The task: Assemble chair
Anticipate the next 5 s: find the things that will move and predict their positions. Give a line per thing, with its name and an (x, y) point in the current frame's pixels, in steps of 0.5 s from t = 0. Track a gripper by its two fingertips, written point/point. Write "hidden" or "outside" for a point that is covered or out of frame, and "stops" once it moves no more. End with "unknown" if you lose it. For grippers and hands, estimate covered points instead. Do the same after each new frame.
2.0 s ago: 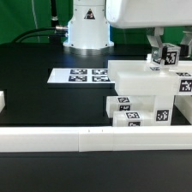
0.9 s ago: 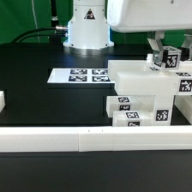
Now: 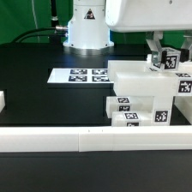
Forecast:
white cube nut with tags: (166, 59) (163, 59) (161, 59) (161, 59) (161, 59) (161, 59) (162, 60) (163, 61) (164, 62) (168, 62) (162, 64)
white chair assembly: (155, 91) (155, 91) (155, 91) (155, 91) (155, 91) (154, 91) (154, 92) (153, 93) (153, 94) (154, 93) (152, 95)
gripper: (163, 62)/(179, 61) (153, 63)/(188, 60) (151, 60)/(188, 57) (146, 51)/(183, 48) (145, 58)/(182, 54) (155, 59)/(172, 57) (155, 59)/(172, 57) (157, 61)/(175, 60) (158, 62)/(177, 62) (161, 64)/(181, 64) (157, 65)/(177, 65)

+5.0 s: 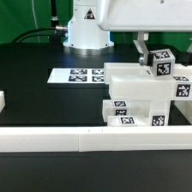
gripper: (157, 65)/(177, 65) (145, 63)/(188, 62) (143, 60)/(187, 59) (142, 57)/(186, 56) (136, 60)/(179, 59) (138, 63)/(180, 62) (150, 63)/(169, 63) (152, 63)/(171, 64) (152, 64)/(172, 65) (152, 63)/(170, 66) (155, 63)/(169, 67)

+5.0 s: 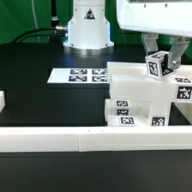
white cube nut with tags: (160, 65) (165, 63) (167, 63) (167, 63) (167, 63) (166, 63) (164, 63) (163, 63) (161, 64) (160, 64) (159, 64)
gripper: (155, 63)/(169, 67) (155, 63)/(173, 68) (146, 63)/(182, 69) (143, 62)/(187, 67) (142, 62)/(186, 64) (148, 64)/(181, 65) (156, 64)/(173, 65) (152, 64)/(172, 65) (153, 64)/(172, 66) (155, 65)/(170, 67) (157, 66)/(166, 67)

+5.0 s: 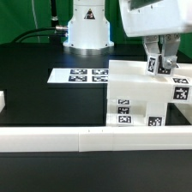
white chair assembly: (152, 95) (151, 96) (151, 96) (151, 96) (151, 96) (150, 96) (150, 96) (149, 96) stops
gripper: (157, 66)/(166, 67) (159, 66)/(165, 68) (153, 66)/(174, 69) (144, 66)/(182, 68) (140, 66)/(185, 66) (137, 66)/(181, 66) (149, 67)/(168, 67) (147, 67)/(167, 68) (151, 71)/(168, 72) (156, 71)/(166, 73) (155, 71)/(162, 73)

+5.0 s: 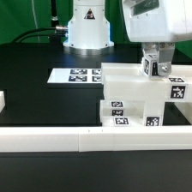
white cube nut with tags: (157, 67) (157, 67) (157, 67) (157, 67) (156, 66) (155, 66) (154, 66) (150, 66) (148, 66) (147, 65) (149, 65)
white chair assembly: (148, 96) (148, 96) (148, 96) (148, 96) (147, 96) (146, 96) (145, 96) (144, 96) (145, 95) (151, 95) (155, 95)
gripper: (155, 71)/(162, 73) (152, 68)/(173, 70) (137, 65)/(176, 66) (132, 64)/(178, 63) (132, 66)/(175, 64) (139, 66)/(165, 65) (142, 65)/(162, 65) (145, 64)/(164, 65) (140, 64)/(155, 66) (141, 64)/(149, 66) (145, 64)/(151, 66)

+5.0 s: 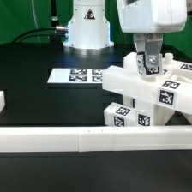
white cube nut with tags: (149, 65) (154, 64) (158, 62) (156, 62) stops
white chair assembly: (155, 95) (158, 95) (161, 95) (160, 94) stops
gripper: (145, 64)/(151, 66) (151, 63)/(157, 64) (154, 61)/(160, 63) (152, 61)/(158, 62) (152, 61)/(158, 61) (150, 59)/(166, 60) (143, 59)/(171, 59) (140, 56)/(180, 52) (139, 53)/(184, 49) (136, 51)/(181, 47) (132, 51)/(176, 48)

